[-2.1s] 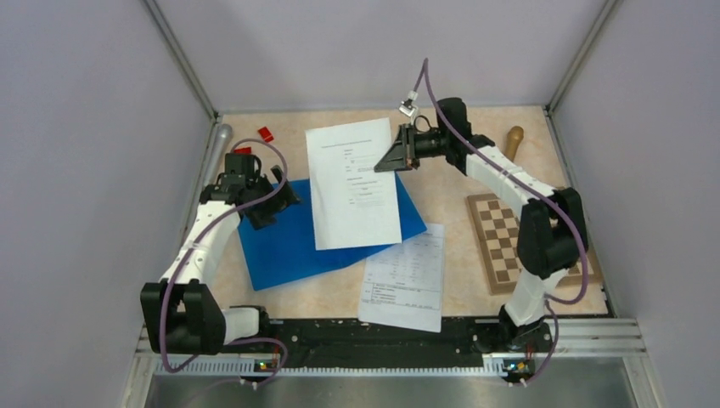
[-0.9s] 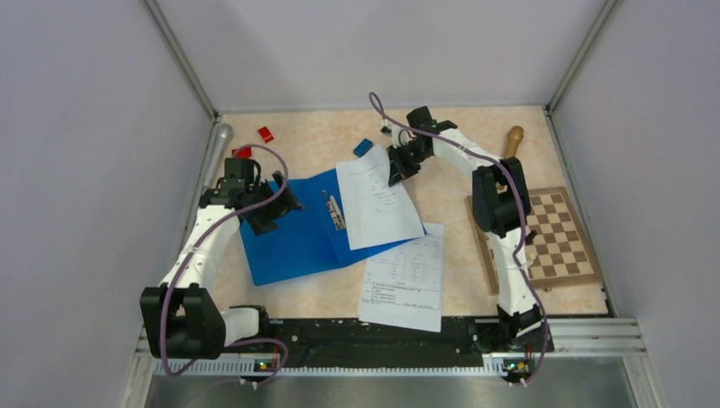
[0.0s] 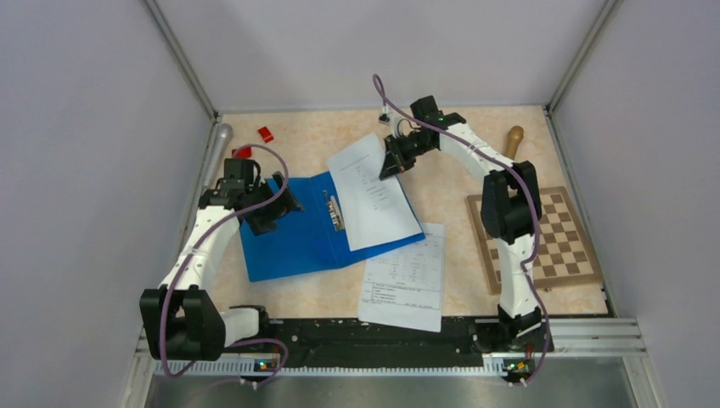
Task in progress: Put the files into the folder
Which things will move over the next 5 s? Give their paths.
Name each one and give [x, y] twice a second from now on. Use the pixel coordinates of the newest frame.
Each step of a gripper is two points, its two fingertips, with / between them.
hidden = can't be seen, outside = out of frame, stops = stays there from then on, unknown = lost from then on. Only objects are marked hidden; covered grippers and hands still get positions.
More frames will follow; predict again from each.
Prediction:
robot's right gripper: [379, 179]/[379, 179] [377, 181]/[378, 181] [379, 178]/[379, 178] [387, 186]/[388, 186] [380, 197]/[388, 198] [386, 197]/[386, 197] [380, 184]/[380, 184] [374, 187]/[375, 187] [378, 198]/[378, 198] [384, 200]/[384, 200] [382, 204]/[382, 204]

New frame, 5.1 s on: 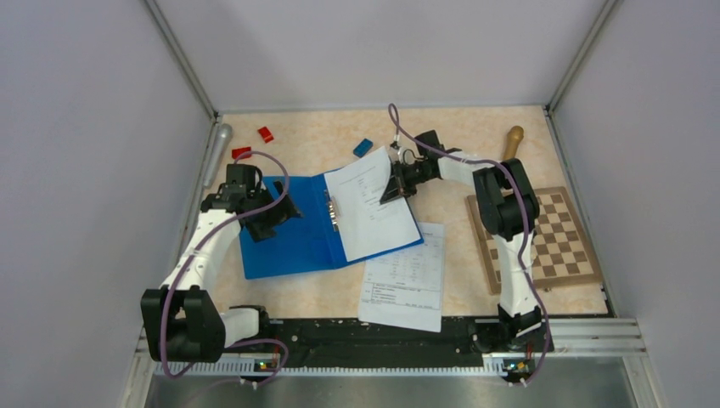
robot's left gripper: [276, 233]/[302, 215] [276, 234]/[302, 217] [276, 236]/[302, 218] [277, 236]/[302, 218] [277, 236]/[302, 218] [278, 236]/[303, 219] [285, 234]/[312, 219] [290, 225]/[318, 212] [332, 234]/[357, 222] [366, 258]/[390, 249] [366, 257]/[390, 248]
robot's right gripper: [380, 203]/[380, 203] [376, 202]/[376, 202] [378, 199]/[379, 199] [377, 206]/[377, 206] [373, 206]/[379, 206] [376, 194]/[399, 192] [423, 197]/[452, 200] [431, 255]/[456, 268] [421, 253]/[438, 271] [420, 251]/[435, 267] [421, 264]/[426, 268]

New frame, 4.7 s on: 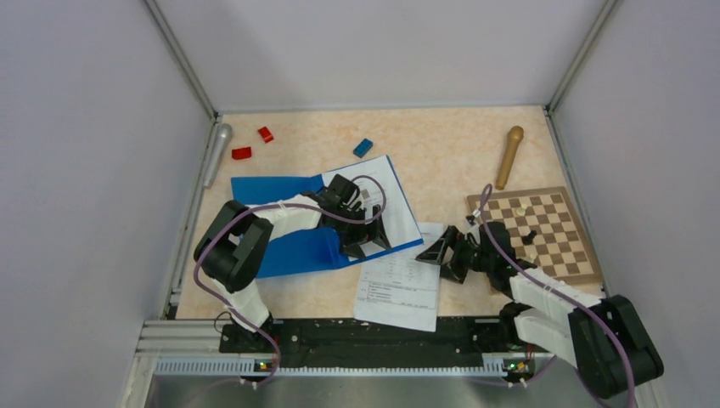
white sheet with printed table: [399, 275] [406, 271] [455, 197] [379, 145] [367, 170] [371, 205] stops
robot's left gripper: [366, 257]/[390, 249] [367, 251]/[391, 243] [353, 206]/[377, 200] [303, 229]/[329, 215] [291, 234]/[317, 218] [291, 235]/[317, 219] [293, 237]/[319, 221] [292, 238]/[318, 223] [292, 239]/[318, 224] [292, 240]/[318, 224] [287, 227]/[313, 210]
robot's right gripper: [417, 257]/[432, 270] [432, 263]/[432, 264] [457, 193]/[458, 193] [375, 145]/[376, 145] [389, 164]/[389, 164] [392, 189]/[392, 189] [387, 190]/[387, 190] [383, 191]/[383, 191] [382, 187]/[382, 187] [382, 190]/[383, 191] [383, 189]/[402, 191]

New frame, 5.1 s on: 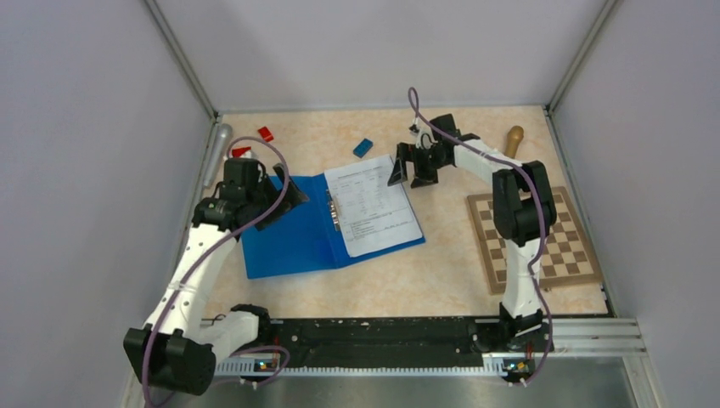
blue folder: [327, 219] [327, 219] [322, 221] [308, 228] [313, 225] [313, 225] [313, 225] [312, 225] [311, 225] [308, 227] [302, 232]
white sheet with printed table: [372, 206] [372, 206] [368, 210] [353, 232] [352, 239] [352, 239] [352, 239] [353, 239] [355, 238] [353, 238] [349, 239]
robot's left gripper: [280, 217]/[307, 199] [258, 216]/[281, 193] [266, 223]/[288, 200] [271, 222]/[293, 201] [271, 228]/[294, 207] [271, 232]/[294, 211] [281, 236]/[302, 216] [299, 224]/[320, 207] [316, 224]/[336, 208] [321, 226]/[341, 210] [304, 214]/[327, 198]
robot's right gripper: [389, 185]/[410, 187] [394, 182]/[417, 185] [381, 186]/[401, 189] [377, 219]/[398, 221] [366, 170]/[390, 172] [340, 177]/[363, 182] [349, 171]/[373, 176] [399, 207]/[422, 221] [397, 222]/[417, 241] [381, 222]/[401, 241] [368, 220]/[387, 237]

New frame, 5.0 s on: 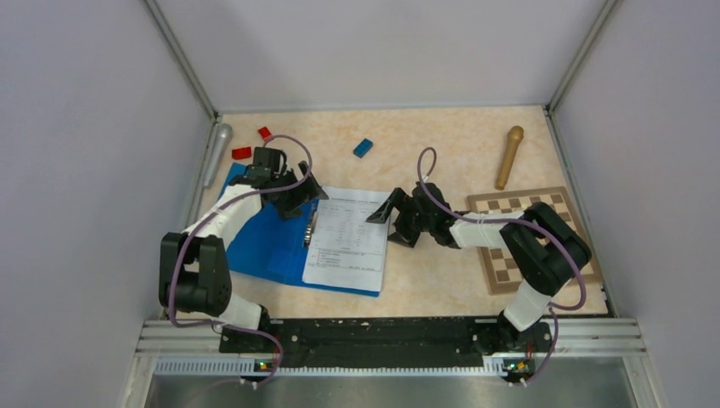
blue folder: [302, 232] [302, 231] [320, 230] [323, 231] stops
white sheet with printed table: [349, 239] [350, 238] [371, 232] [373, 232] [375, 231] [375, 231] [377, 227] stops
robot's left gripper: [304, 213]/[327, 197] [307, 231]/[329, 214] [327, 229]/[346, 211] [318, 204]/[340, 191] [325, 210]/[338, 206] [328, 208]/[338, 206] [329, 208]/[333, 207] [328, 206]/[333, 205] [330, 218]/[336, 217] [312, 214]/[330, 212] [239, 228]/[266, 208]
robot's right gripper: [368, 220]/[387, 237] [369, 219]/[390, 234] [410, 201]/[430, 217] [411, 216]/[434, 230] [409, 216]/[432, 229] [409, 216]/[431, 229] [408, 217]/[430, 230] [407, 218]/[429, 231] [405, 219]/[427, 232] [406, 220]/[429, 232] [409, 216]/[435, 225]

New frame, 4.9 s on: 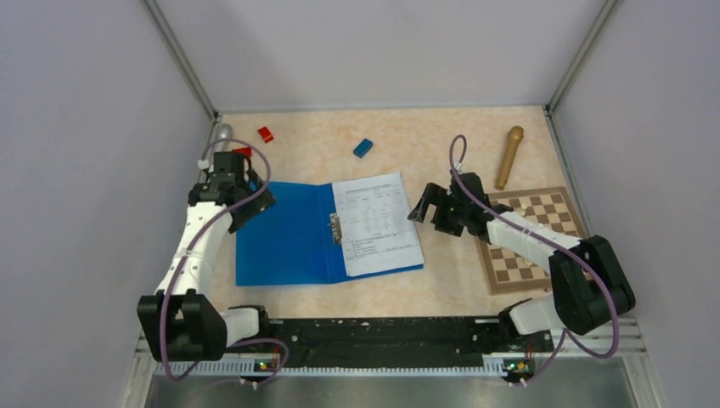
blue folder: [328, 231] [328, 231] [338, 230] [347, 227] stops
white sheet with printed table: [378, 225] [378, 225] [384, 219] [391, 210] stops
robot's left gripper: [246, 223]/[272, 205] [223, 243]/[247, 219] [265, 259]/[286, 236] [284, 257]/[308, 237] [246, 234]/[273, 213] [275, 233]/[300, 214] [279, 239]/[304, 220] stops
robot's right gripper: [409, 217]/[434, 226] [410, 217]/[435, 226] [408, 215]/[435, 223] [360, 209]/[389, 202] [352, 212]/[361, 208] [345, 212]/[353, 208] stops

